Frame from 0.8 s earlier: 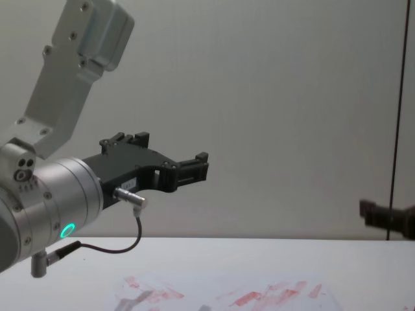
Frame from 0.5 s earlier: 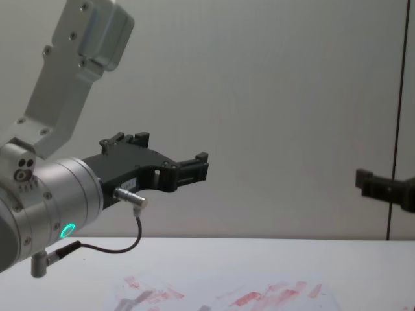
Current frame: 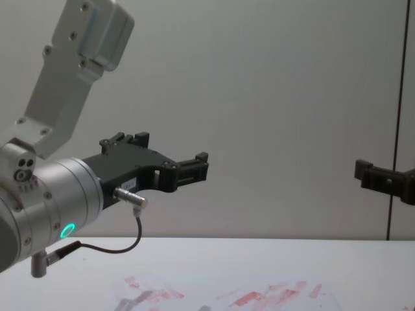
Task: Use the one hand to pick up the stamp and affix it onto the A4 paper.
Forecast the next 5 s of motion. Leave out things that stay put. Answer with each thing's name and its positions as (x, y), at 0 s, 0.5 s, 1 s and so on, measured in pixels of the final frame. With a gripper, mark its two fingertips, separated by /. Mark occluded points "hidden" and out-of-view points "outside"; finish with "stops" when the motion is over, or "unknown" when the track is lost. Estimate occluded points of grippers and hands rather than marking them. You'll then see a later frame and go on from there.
right gripper: (359, 168)/(414, 150) (359, 168)/(414, 150) (391, 170)/(414, 153) (410, 171)/(414, 154) outside outside outside outside (412, 298)/(414, 284) outside (375, 242)/(391, 238)

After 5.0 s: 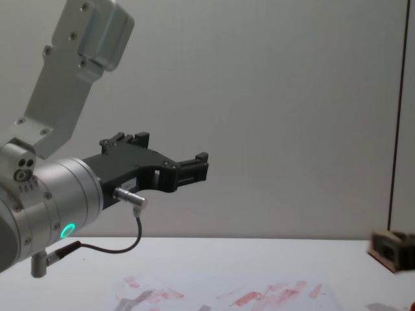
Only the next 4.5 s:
wooden stamp: (386, 251) (323, 252) (270, 290) (258, 309) (258, 310) (300, 299) (351, 283) (403, 267) (414, 280) hidden
right gripper: (375, 242)/(391, 238) (312, 244)/(328, 239) (263, 285)/(279, 279) (253, 309)/(270, 307) (254, 310)/(271, 310) (296, 298)/(310, 296) (347, 281)/(358, 278) (398, 264)/(405, 260) outside outside

